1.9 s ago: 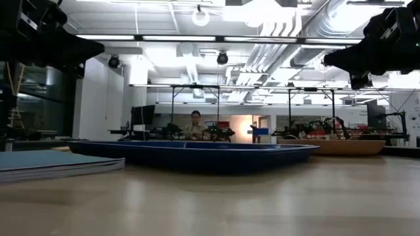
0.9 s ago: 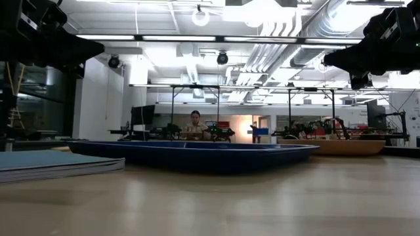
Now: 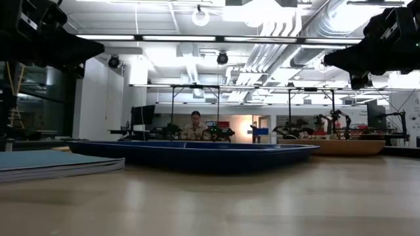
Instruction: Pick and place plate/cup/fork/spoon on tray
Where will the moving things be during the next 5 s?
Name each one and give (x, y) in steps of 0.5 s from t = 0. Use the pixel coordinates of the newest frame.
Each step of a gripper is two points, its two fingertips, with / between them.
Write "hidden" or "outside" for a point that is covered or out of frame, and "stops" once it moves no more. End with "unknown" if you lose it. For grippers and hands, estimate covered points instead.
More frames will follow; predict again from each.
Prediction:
tan plate: (331, 147) (331, 147) (331, 147) (331, 147) (331, 147) (331, 147) (331, 147) (331, 147) (330, 146) (308, 136) (237, 119)
robot's right gripper: (324, 60)/(324, 60) (324, 60)/(324, 60) (324, 60)/(324, 60) (324, 60)/(324, 60) (328, 20)/(328, 20) (296, 77)/(296, 77) (285, 120)/(286, 120) (274, 136)/(284, 135) (274, 149)/(285, 147) (274, 140)/(274, 140) (206, 92)/(206, 92)

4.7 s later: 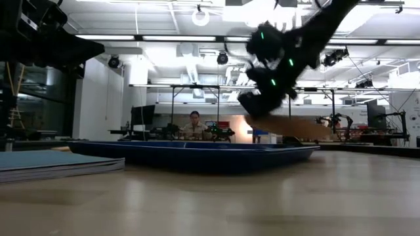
tan plate: (287, 127) (204, 113) (189, 133) (189, 141) stops
robot's left gripper: (104, 49)/(104, 49) (104, 49)/(104, 49) (104, 49)/(104, 49) (104, 49)/(104, 49) (104, 49)/(104, 49) (104, 49)/(104, 49) (104, 49)/(104, 49) (100, 6)/(100, 6) (116, 4)/outside outside outside
robot's right gripper: (251, 118)/(251, 118) (191, 111)/(191, 110) (185, 130)/(185, 130) (183, 131)/(183, 130) (195, 105)/(196, 101) (246, 96)/(248, 96) (253, 29)/(254, 37) (253, 35)/(254, 43) (253, 41)/(254, 49) (254, 47)/(255, 54) (254, 51)/(255, 58)

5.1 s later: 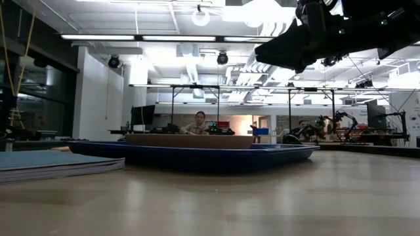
blue textured cup: hidden hidden hidden hidden hidden hidden (14, 12) (114, 63) (174, 99) (175, 114) (176, 123)
robot's left gripper: outside outside outside outside outside outside outside (163, 31)/(163, 31) (167, 103)/(167, 103) (166, 119)/(167, 119) (167, 121)/(168, 121)
robot's right gripper: (254, 51)/(255, 58) (256, 62)/(257, 69) (257, 65)/(258, 72) (257, 67)/(259, 74) stops

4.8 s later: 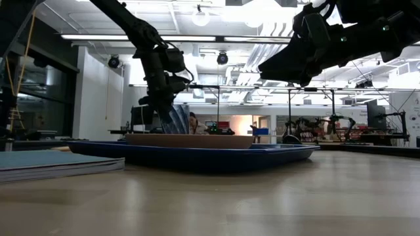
robot's left gripper: (167, 122)/(167, 121) (167, 122)/(169, 121) (172, 116)/(177, 114) (176, 78)/(182, 74) (180, 25)/(182, 17) (160, 6)/outside (160, 7)/outside (160, 7)/outside (160, 10)/(157, 2) stops
robot's right gripper: (258, 69)/(259, 76) (258, 69)/(259, 76) (258, 69)/(259, 76) (259, 71)/(260, 78) (258, 69)/(259, 76) (256, 63)/(258, 71) (314, 87)/(318, 92) outside outside outside outside

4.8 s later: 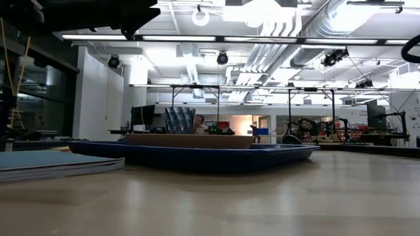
fork with teal handle: hidden hidden hidden (196, 41) (189, 38) (183, 35) (180, 35) (179, 37) (170, 35) (156, 25) (141, 16)
robot's left gripper: (160, 11)/(157, 2) (160, 11)/(158, 2) (162, 10)/(155, 1) (180, 27)/(176, 19) (189, 36)/(183, 22) (190, 33)/(183, 22) (188, 31)/(188, 30) (189, 34)/(188, 33) (176, 37)/(176, 35) (156, 28)/(156, 25) (141, 21)/(141, 18)
robot's right gripper: outside outside (263, 60)/(263, 60) (192, 12)/(192, 12) (186, 5)/(186, 5) outside (180, 2)/(181, 2) (184, 4)/(186, 7) (198, 11)/(205, 17) (200, 18)/(205, 19) (198, 14)/(200, 14)

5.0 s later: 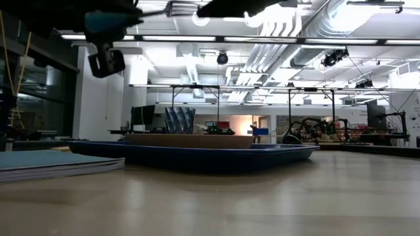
tan plate: (189, 144) (189, 144) (189, 144) (189, 144) (189, 144) (189, 144) (189, 144) (189, 144) (189, 143) (175, 143) (165, 142)
dark blue tray: (194, 156) (194, 156) (194, 156) (194, 156) (194, 156) (194, 156) (194, 156) (194, 156) (191, 155) (185, 154) (182, 153)
blue textured cup: (180, 125) (180, 125) (180, 125) (180, 125) (180, 125) (180, 125) (180, 125) (180, 125) (178, 125) (172, 126) (169, 126)
fork with teal handle: (141, 16) (141, 24) (141, 33) (139, 36) (144, 45) (203, 60) (252, 84) (273, 114) (283, 127) (268, 118) (259, 115)
robot's left gripper: (141, 21)/(141, 18) (141, 37)/(141, 34) (141, 37)/(141, 33) (140, 40)/(140, 36) (154, 47)/(153, 35) (171, 25)/(164, 2) outside outside outside outside outside
robot's right gripper: (198, 14)/(200, 14) (196, 20)/(197, 20) (195, 34)/(195, 32) (194, 34)/(194, 33) (195, 37)/(195, 37) (249, 55)/(249, 55) (315, 88)/(315, 88) (306, 103)/(306, 103) (321, 110)/(321, 110) (294, 92)/(294, 92) (302, 90)/(302, 90)

